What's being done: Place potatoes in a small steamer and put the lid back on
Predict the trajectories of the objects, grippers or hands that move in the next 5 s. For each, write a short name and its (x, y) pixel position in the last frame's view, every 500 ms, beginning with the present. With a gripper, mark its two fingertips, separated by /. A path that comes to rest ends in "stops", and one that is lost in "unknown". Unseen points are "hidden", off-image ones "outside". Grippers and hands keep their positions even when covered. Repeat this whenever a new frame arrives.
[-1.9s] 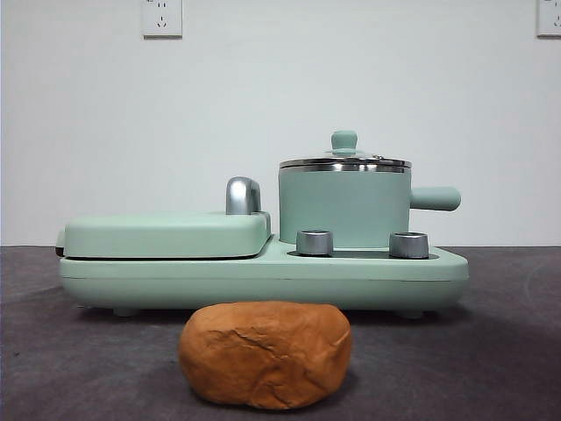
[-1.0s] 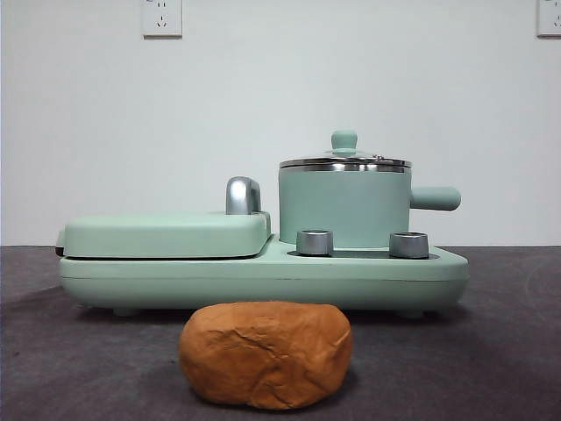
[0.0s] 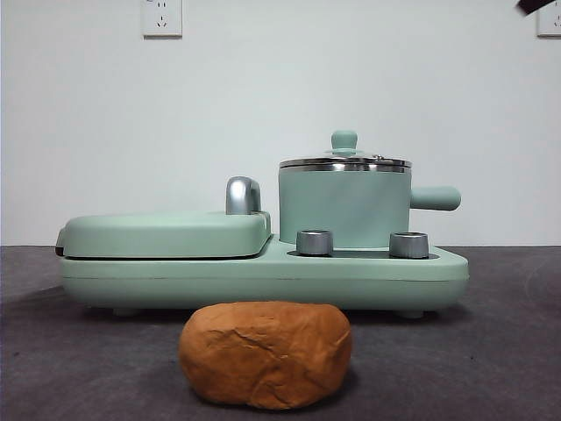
glass lid with green knob: (345, 153) (345, 153) (345, 153) (345, 153) (345, 153) (345, 153) (345, 153) (345, 153) (345, 153) (345, 152) (341, 140)
left gripper: outside outside outside outside (283, 60)/(323, 40) (319, 106)/(359, 91) (325, 132)/(365, 121) (325, 151)/(368, 145) (352, 143)/(362, 143) (352, 143)/(363, 143) (349, 126)/(359, 126)
right gripper: (519, 8)/(525, 13) (488, 23)/(495, 29) (483, 23)/(516, 17) (480, 18)/(516, 15) (473, 4)/(512, 3) outside outside outside outside outside outside

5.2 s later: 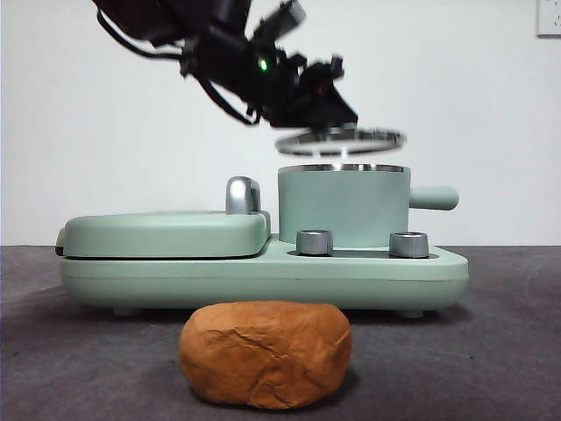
glass lid with green knob: (340, 136) (328, 45) hidden hidden hidden hidden hidden hidden hidden hidden hidden
brown potato: (266, 354) (266, 354) (266, 354) (266, 354) (266, 354) (266, 354) (267, 356) (282, 343) (332, 211) (366, 55) (360, 64)
left gripper: (347, 120)/(358, 119) (336, 27)/(346, 24) outside outside outside outside outside outside outside outside outside
right gripper: outside outside outside (405, 47)/(434, 68) (282, 118)/(317, 138) (207, 268)/(261, 235) (219, 338)/(263, 311) (255, 335)/(280, 315) (308, 198)/(332, 189) (345, 40)/(373, 35) (341, 50)/(368, 46)

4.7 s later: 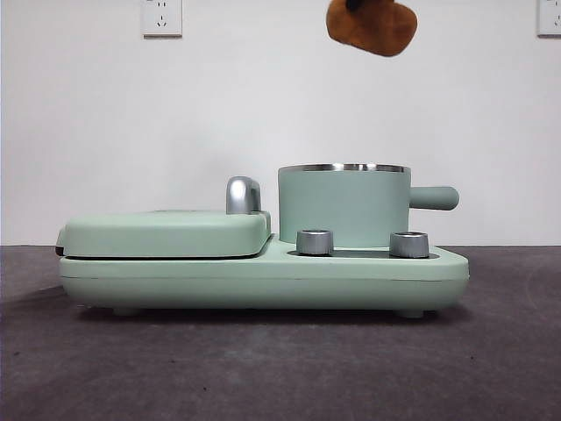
glass lid with green knob: hidden hidden hidden hidden hidden hidden hidden (224, 0) (260, 15) (309, 56) (328, 89)
brown potato: (372, 25) (352, 88) (344, 145) (338, 181) hidden hidden hidden hidden hidden hidden hidden
left gripper: outside outside outside outside outside outside outside outside (286, 2)/(298, 0) (310, 35)/(322, 31) (332, 71)/(344, 68)
right gripper: (352, 10)/(380, 5) (334, 75)/(360, 71) (326, 135)/(349, 132) (323, 174)/(344, 172) (325, 181)/(346, 179) (328, 141)/(353, 141) (339, 62)/(368, 68) outside outside outside outside

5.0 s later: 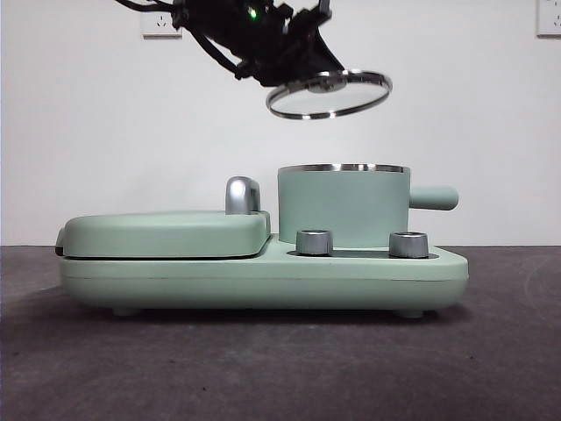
glass lid with green knob: (329, 90) (336, 115) (342, 136) (342, 144) (344, 152) stops
left gripper: (333, 73)/(345, 69) (341, 98)/(352, 96) (348, 120)/(359, 119) (349, 131)/(360, 130) (351, 143)/(361, 143) (350, 144)/(361, 143) (343, 145)/(363, 144) (295, 81)/(330, 64) outside outside outside

